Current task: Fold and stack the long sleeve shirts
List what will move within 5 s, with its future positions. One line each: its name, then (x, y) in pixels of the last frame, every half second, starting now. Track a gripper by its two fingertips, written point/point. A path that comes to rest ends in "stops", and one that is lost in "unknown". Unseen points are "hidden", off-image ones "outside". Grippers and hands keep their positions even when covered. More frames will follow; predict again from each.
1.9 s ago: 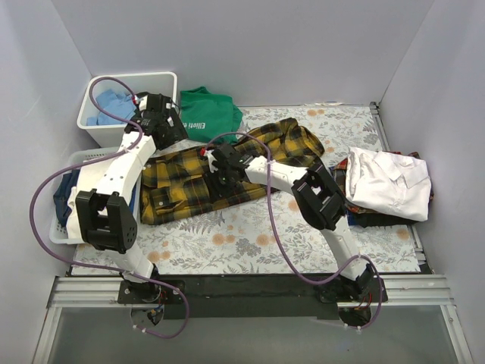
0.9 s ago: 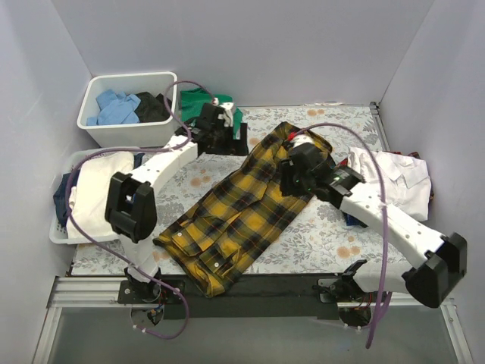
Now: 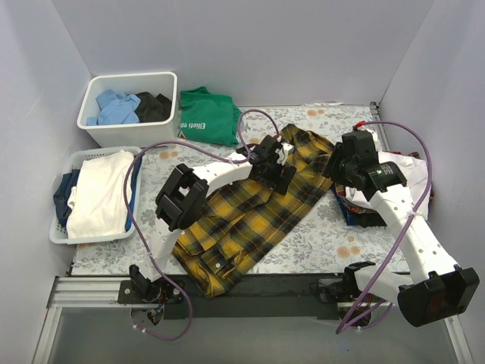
yellow plaid shirt: (254, 210) (259, 194) (240, 184) (236, 184) (234, 184) (231, 184) (245, 190) (261, 194) (270, 196) stops
robot's left gripper: (265, 184)/(286, 194) (264, 168)/(289, 172) (239, 155)/(263, 153) (213, 146)/(240, 146) (189, 171)/(217, 170) (188, 169)/(215, 168) (189, 172)/(216, 172) (201, 201)/(225, 198) (218, 234)/(240, 227) (210, 254)/(231, 246) (218, 259)/(237, 249)
robot's right gripper: (325, 171)/(338, 176) (330, 171)/(342, 176) (323, 176)/(334, 179) (271, 212)/(289, 213) (240, 228)/(257, 232) (220, 227)/(229, 230) (248, 236)/(248, 236) (300, 234)/(302, 234) (295, 246)/(314, 249) (290, 253)/(307, 256) (288, 260)/(301, 263)

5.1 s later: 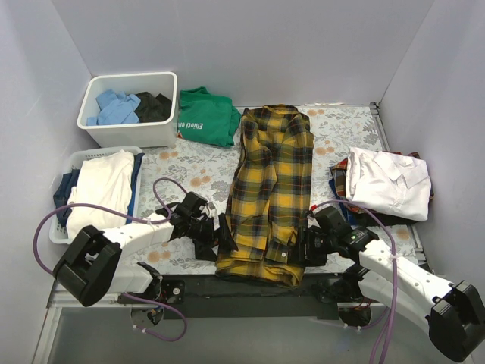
yellow plaid shirt: (270, 196) (269, 198) (268, 202) (270, 189) (271, 169) (272, 160) (272, 152) stops
robot's left gripper: (219, 260)/(238, 249) (229, 258)/(231, 257) (226, 263)/(228, 262) (242, 229)/(243, 229) (240, 184)/(241, 183) (245, 161)/(246, 160) (240, 147)/(251, 141) (232, 140)/(243, 134) (242, 164)/(249, 163) (251, 153)/(261, 151) (262, 118)/(275, 114)
robot's right gripper: (289, 262)/(300, 265) (297, 268)/(297, 268) (299, 270)/(299, 270) (294, 229)/(294, 229) (301, 203)/(301, 203) (302, 175)/(302, 175) (298, 153)/(304, 158) (304, 149)/(314, 153) (282, 182)/(291, 182) (287, 160)/(295, 160) (303, 125)/(311, 127)

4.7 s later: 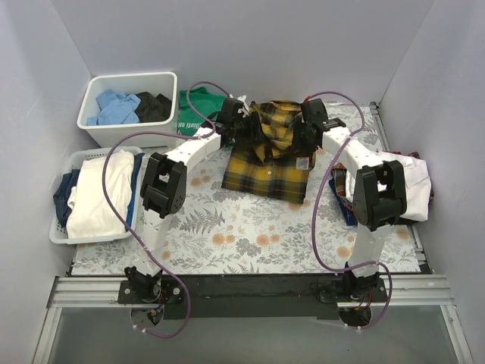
yellow plaid shirt: (271, 152) (271, 152) (271, 152) (271, 153) (264, 173) (261, 180) stops
robot's left gripper: (255, 142)/(267, 139) (256, 119)/(272, 115) (237, 152)/(254, 150) (249, 176)/(266, 177) (234, 211)/(252, 214) (226, 214)/(249, 217) (223, 193)/(244, 192) (219, 178)/(240, 175) (207, 177)/(229, 173) (201, 202)/(224, 196) (208, 217)/(226, 208)
robot's right gripper: (294, 148)/(302, 149) (303, 120)/(312, 122) (280, 164)/(288, 164) (278, 187)/(285, 187) (285, 217)/(293, 216) (291, 218)/(299, 217) (282, 199)/(290, 198) (274, 169)/(282, 168) (287, 147)/(294, 147) (294, 188)/(310, 190) (288, 222)/(302, 225)

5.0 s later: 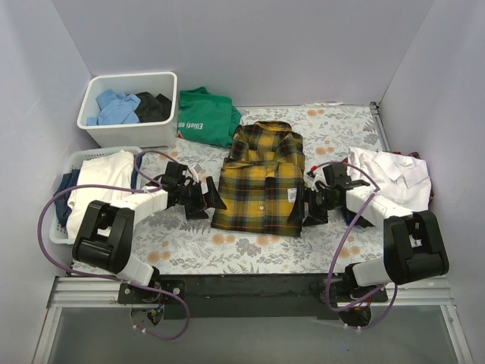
yellow plaid shirt: (261, 180) (261, 180) (262, 182) (264, 192) (264, 206) (264, 211) (264, 206) (259, 204) (253, 197) stops
robot's left gripper: (208, 216)/(226, 208) (212, 222)/(225, 215) (222, 227)/(224, 226) (218, 229)/(219, 228) (215, 242)/(216, 241) (214, 245)/(216, 244) (214, 233)/(216, 232) (199, 223)/(202, 221) (193, 194)/(195, 193) (177, 189)/(192, 177) (193, 224)/(205, 210)
robot's right gripper: (288, 220)/(302, 224) (286, 227)/(297, 230) (291, 230)/(291, 230) (294, 241)/(294, 241) (296, 258)/(296, 258) (296, 263)/(296, 263) (293, 254)/(293, 254) (289, 249)/(299, 253) (287, 206)/(300, 208) (277, 179)/(289, 179) (268, 181)/(273, 180)

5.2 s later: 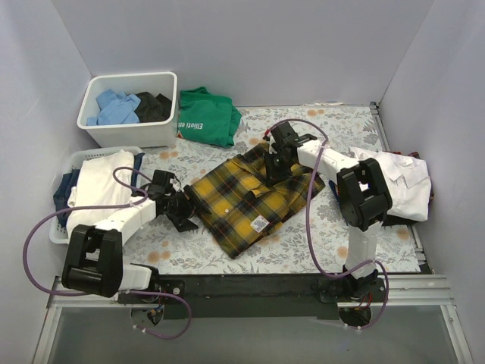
yellow plaid shirt: (252, 194) (253, 196) (254, 192) (250, 193) (242, 198) (238, 198) (237, 197) (236, 198) (240, 199) (252, 203) (263, 206)
robot's left gripper: (198, 226)/(210, 212) (210, 226)/(214, 221) (205, 193)/(207, 192) (199, 199)/(201, 198) (201, 180)/(203, 179) (201, 174)/(204, 173) (201, 175)/(203, 174) (203, 173)/(205, 173) (205, 172)/(207, 171) (231, 176)/(233, 175) (274, 189)/(276, 189)
robot's right gripper: (268, 184)/(271, 184) (267, 191)/(267, 191) (264, 192)/(269, 191) (256, 180)/(260, 180) (235, 206)/(237, 205) (242, 188)/(247, 186) (243, 215)/(244, 214) (227, 225)/(228, 224) (244, 194)/(250, 191) (289, 190)/(295, 190) (309, 195)/(314, 196)

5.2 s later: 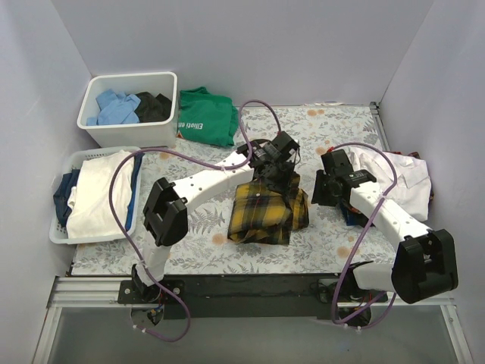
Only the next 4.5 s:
yellow plaid shirt: (268, 208) (270, 208) (272, 208) (273, 209) (271, 210) (271, 210) (271, 210) (273, 204) (272, 189) (267, 171)
robot's left gripper: (287, 194)/(289, 195) (295, 217)/(302, 220) (282, 194)/(299, 199) (264, 230)/(276, 235) (268, 233)/(280, 239) (265, 177)/(285, 185) (263, 180)/(280, 190) (261, 183)/(277, 193) (247, 164)/(266, 164) (252, 158)/(267, 150)
robot's right gripper: (313, 201)/(319, 203) (313, 203)/(319, 205) (310, 180)/(315, 182) (293, 181)/(298, 182) (279, 171)/(283, 171) (291, 134)/(299, 135) (310, 151)/(319, 153) (318, 160)/(327, 162) (315, 172)/(327, 175) (292, 195)/(309, 204)

